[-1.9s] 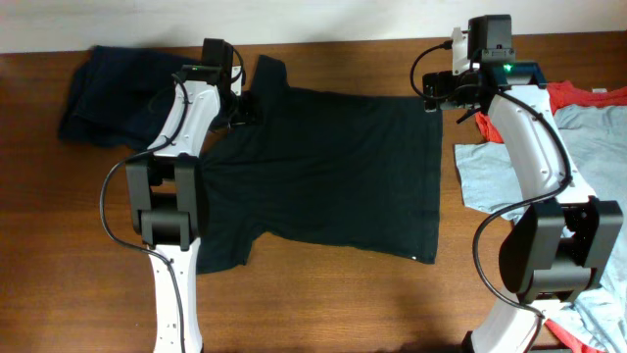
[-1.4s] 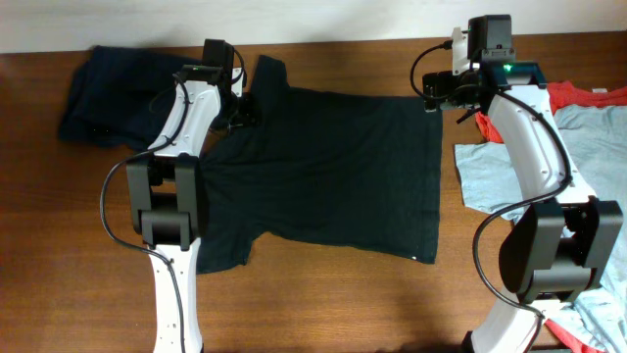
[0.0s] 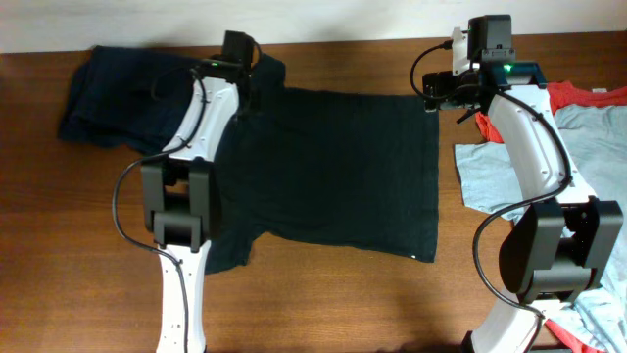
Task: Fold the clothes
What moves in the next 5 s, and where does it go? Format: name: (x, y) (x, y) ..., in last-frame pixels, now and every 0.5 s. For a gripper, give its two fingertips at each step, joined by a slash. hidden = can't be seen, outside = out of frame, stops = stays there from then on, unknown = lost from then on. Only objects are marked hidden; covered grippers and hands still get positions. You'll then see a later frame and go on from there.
robot's left gripper: (237, 107)/(237, 107) (270, 121)/(270, 121) (278, 124)/(311, 145) (248, 117)/(280, 118) (226, 130)/(257, 129) (223, 124)/(252, 137) (216, 134)/(245, 146) (180, 152)/(207, 153) (163, 162)/(186, 161) (203, 90)/(209, 90) (243, 70)/(243, 70)

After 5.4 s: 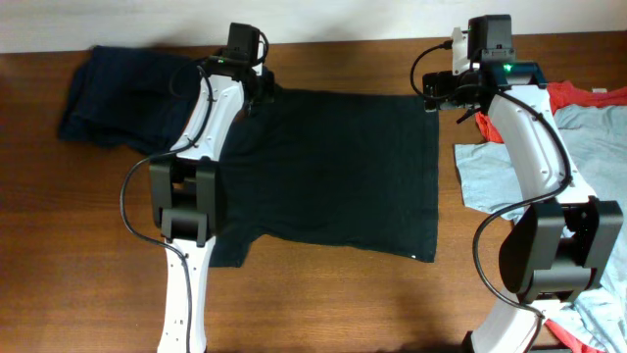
robot's left gripper: (257, 92)/(257, 92) (260, 92)/(260, 92) (263, 71)/(263, 71) (221, 47)/(221, 47) (171, 92)/(171, 92) (165, 146)/(166, 146) (167, 211)/(195, 199) (168, 235)/(202, 218) (171, 244)/(203, 225) (172, 244)/(204, 224) (176, 257)/(207, 236)
robot's right gripper: (428, 93)/(474, 88) (428, 93)/(474, 88) (428, 93)/(474, 88) (428, 93)/(474, 87) (430, 144)/(476, 137) (446, 168)/(498, 177) (420, 217)/(467, 229) (419, 234)/(453, 243) (408, 238)/(436, 248) (407, 249)/(434, 260) (407, 255)/(434, 268)

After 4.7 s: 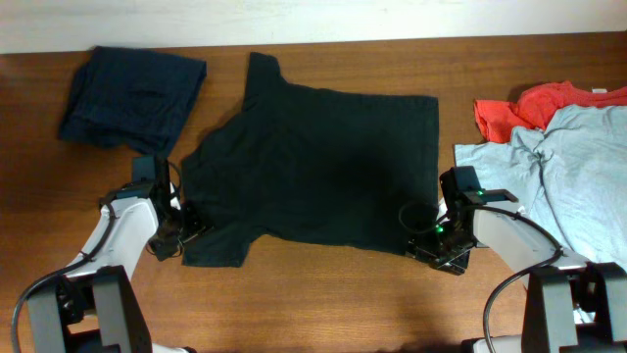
dark green T-shirt: (313, 168) (313, 168) (313, 168) (314, 168) (315, 168) (316, 169) (319, 171) (321, 181) (324, 171) (328, 161) (328, 158)
robot's left gripper: (174, 248)/(205, 228) (176, 262)/(207, 241) (178, 267)/(206, 248) (186, 254)/(195, 247) (195, 249)/(195, 249) (195, 246)/(195, 246) (195, 247)/(195, 247) (190, 257)/(190, 257) (185, 201)/(185, 201) (226, 152)/(226, 152) (236, 148)/(236, 148)
robot's right gripper: (406, 255)/(435, 267) (408, 256)/(434, 268) (408, 256)/(434, 268) (411, 258)/(434, 268) (424, 264)/(424, 264) (434, 253)/(435, 253) (441, 259)/(442, 259) (455, 257)/(456, 257) (459, 223)/(459, 223) (456, 195)/(456, 195) (451, 184)/(451, 184)

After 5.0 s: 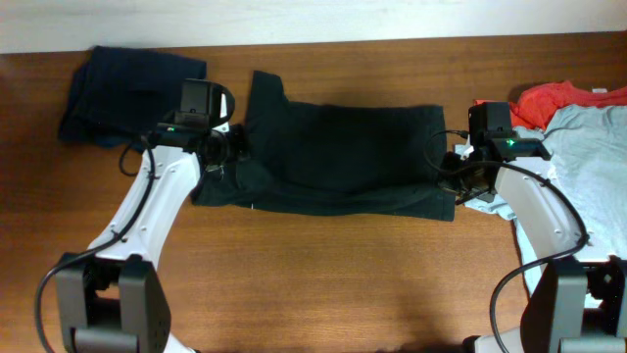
robot's left gripper: (236, 148)/(236, 148) (231, 141)/(231, 141) (224, 136)/(224, 136) (224, 130)/(224, 130) (212, 136)/(233, 130) (224, 107)/(227, 107) (150, 137)/(151, 136) (117, 153)/(161, 127) stops
robot's right gripper: (451, 184)/(451, 184) (455, 175)/(455, 176) (454, 174)/(454, 175) (453, 167)/(454, 167) (444, 157)/(463, 163) (418, 151)/(440, 150) (325, 149)/(340, 138) (271, 173)/(271, 173) (245, 171)/(245, 171) (245, 176)/(245, 176) (243, 182)/(244, 182)

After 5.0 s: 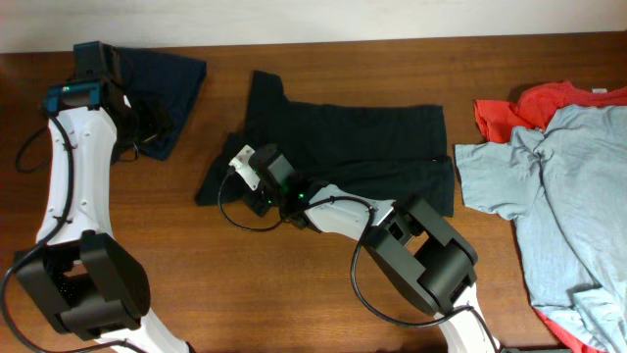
robot's right gripper: (243, 182)/(244, 182) (249, 181)/(249, 181) (260, 156)/(260, 156) (301, 123)/(301, 123) (273, 154)/(296, 122) (258, 166)/(271, 140) (260, 169)/(269, 150) (265, 155)/(266, 153) (280, 138)/(288, 129) (289, 130)/(320, 108) (337, 113)/(376, 94)

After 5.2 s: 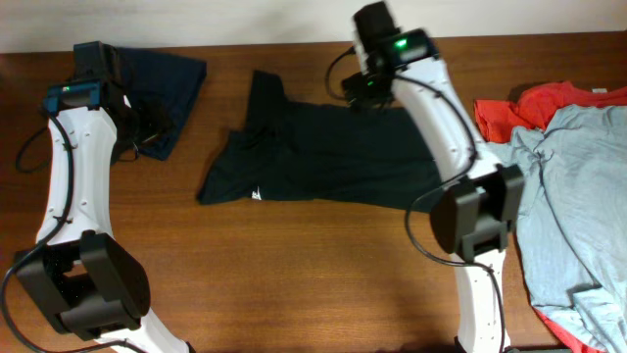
robot's left gripper: (117, 153)/(161, 127) (136, 111)/(166, 94) (233, 71)/(266, 66) (243, 64)/(273, 62) (238, 82)/(266, 79) (243, 81)/(261, 79) (244, 81)/(261, 79) (245, 80)/(258, 78) (240, 68)/(252, 68) (244, 75)/(259, 75) (248, 71)/(248, 71)
robot's right gripper: (362, 99)/(404, 84) (437, 91)/(478, 89) (445, 87)/(485, 86) (439, 87)/(478, 87) (431, 88)/(465, 88) (427, 104)/(453, 104) (425, 107)/(450, 106) (430, 111)/(435, 111) stops

